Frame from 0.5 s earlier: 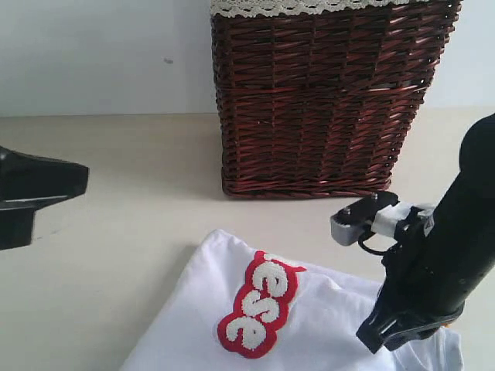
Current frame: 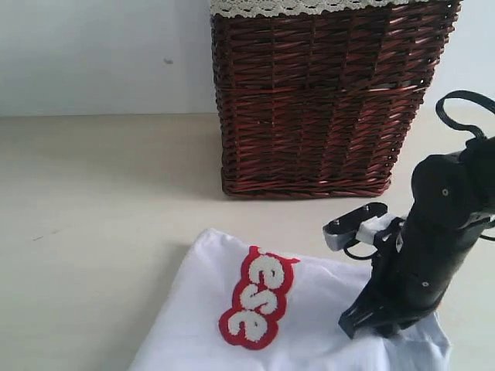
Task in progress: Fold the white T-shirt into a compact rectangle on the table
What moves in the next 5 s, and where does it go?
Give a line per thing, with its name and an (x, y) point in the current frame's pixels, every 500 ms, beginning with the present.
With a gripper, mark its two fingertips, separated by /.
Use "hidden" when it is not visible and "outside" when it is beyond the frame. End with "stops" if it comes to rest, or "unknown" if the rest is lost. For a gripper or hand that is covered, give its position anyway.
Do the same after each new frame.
white T-shirt with red lettering: (282, 346) (288, 335) (294, 325) (286, 307) (259, 282) (258, 278) stops
robot's right gripper: (382, 332)/(382, 332) (354, 235)/(354, 235) (322, 273)/(323, 273) (288, 332)/(288, 332) (256, 292)/(257, 292) (276, 205)/(276, 205) outside outside stops

